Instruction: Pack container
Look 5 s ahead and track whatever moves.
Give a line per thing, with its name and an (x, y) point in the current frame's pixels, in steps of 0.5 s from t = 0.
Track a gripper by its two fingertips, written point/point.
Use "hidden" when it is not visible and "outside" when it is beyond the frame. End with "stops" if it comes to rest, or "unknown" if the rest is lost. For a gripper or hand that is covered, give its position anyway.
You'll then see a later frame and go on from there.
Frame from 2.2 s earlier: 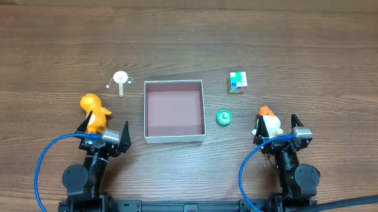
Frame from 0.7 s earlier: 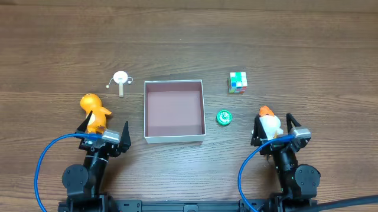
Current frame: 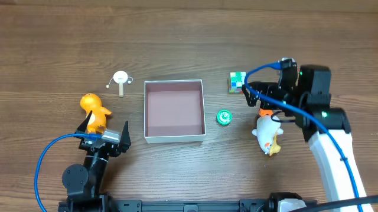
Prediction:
multicolored puzzle cube: (237, 82) (237, 82) (237, 82) (237, 82) (237, 82) (237, 82) (238, 82) (240, 76) (232, 71) (195, 88) (188, 100)
robot's right gripper: (243, 87)/(268, 87) (246, 66)/(276, 68) (230, 75)/(257, 71) (227, 82)/(252, 84) (229, 82)/(254, 81) (228, 81)/(253, 79) (231, 83)/(249, 82) (233, 82)/(247, 81) (216, 72)/(233, 71) (185, 89)/(201, 89) (178, 97)/(194, 95)

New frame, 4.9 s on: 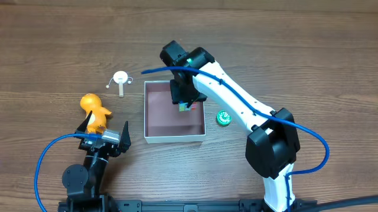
robot's right gripper: (179, 100)/(195, 98) (182, 99)/(198, 97) (181, 96)/(192, 95) (191, 110)/(191, 110) (192, 112)/(192, 112) (193, 110)/(193, 110) (194, 107)/(194, 107) (193, 106)/(193, 106) (191, 92)/(191, 92) (248, 43)/(254, 43) (270, 106)/(275, 108)

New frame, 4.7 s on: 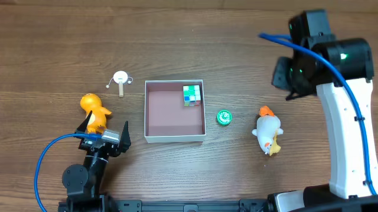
white plush duck: (268, 130) (268, 130) (268, 130) (266, 126) (255, 108) (244, 90) (222, 87) (197, 101) (191, 104) (186, 110) (181, 118)
robot's right gripper: (283, 81)/(289, 82) (272, 110)/(279, 112) (264, 122)/(274, 125) (256, 116)/(283, 126) (255, 126)/(279, 135) (266, 119)/(270, 120) (208, 91)/(212, 90) (192, 100)/(198, 98) (188, 100)/(197, 98) (181, 101)/(203, 96) (166, 117)/(166, 117)

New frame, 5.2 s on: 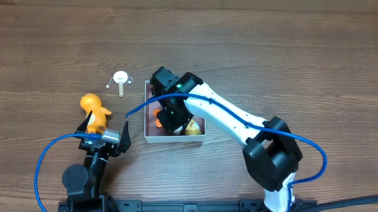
white plush duck: (179, 121) (183, 120) (187, 118) (189, 117) (191, 116) (192, 116) (194, 115) (195, 114) stops
white box with pink interior: (175, 111) (176, 111) (178, 112) (179, 113) (181, 113) (182, 113) (183, 113) (185, 113) stops
robot's right gripper: (170, 127)/(170, 127) (179, 120)/(179, 119) (184, 116)/(184, 116) (182, 110)/(182, 110) (175, 109)/(175, 109) (183, 108)/(183, 108) (192, 104)/(192, 104) (175, 102)/(178, 100) (213, 94)/(234, 87) (206, 101)/(224, 95) (208, 107)/(222, 101)

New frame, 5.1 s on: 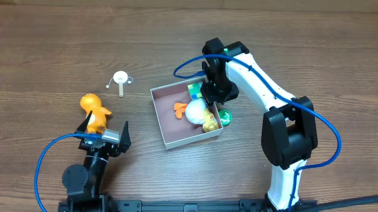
white box with pink interior: (187, 113) (187, 113) (186, 110) (185, 106) stops
robot's right gripper: (208, 106)/(222, 101) (211, 103)/(217, 101) (214, 100)/(214, 100) (211, 100)/(211, 100) (209, 100)/(216, 99) (213, 97)/(213, 97) (212, 98)/(212, 98) (212, 98)/(212, 98) (208, 97)/(215, 97) (228, 78)/(258, 82) (251, 94)/(275, 110)

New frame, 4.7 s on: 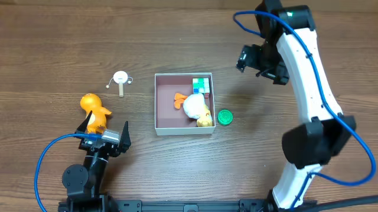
green round toy: (225, 117) (225, 117) (225, 117) (225, 117) (225, 117) (225, 117) (224, 116) (225, 115) (231, 110) (236, 82) (195, 75)
robot's right gripper: (244, 72)/(274, 82) (240, 99)/(262, 117) (228, 103)/(242, 125) (219, 102)/(233, 124) (221, 107)/(233, 129) (220, 105)/(231, 128) (222, 110)/(228, 124) (217, 110)/(225, 125) (229, 108)/(234, 120) (233, 74)/(243, 84) (177, 70)/(192, 74)

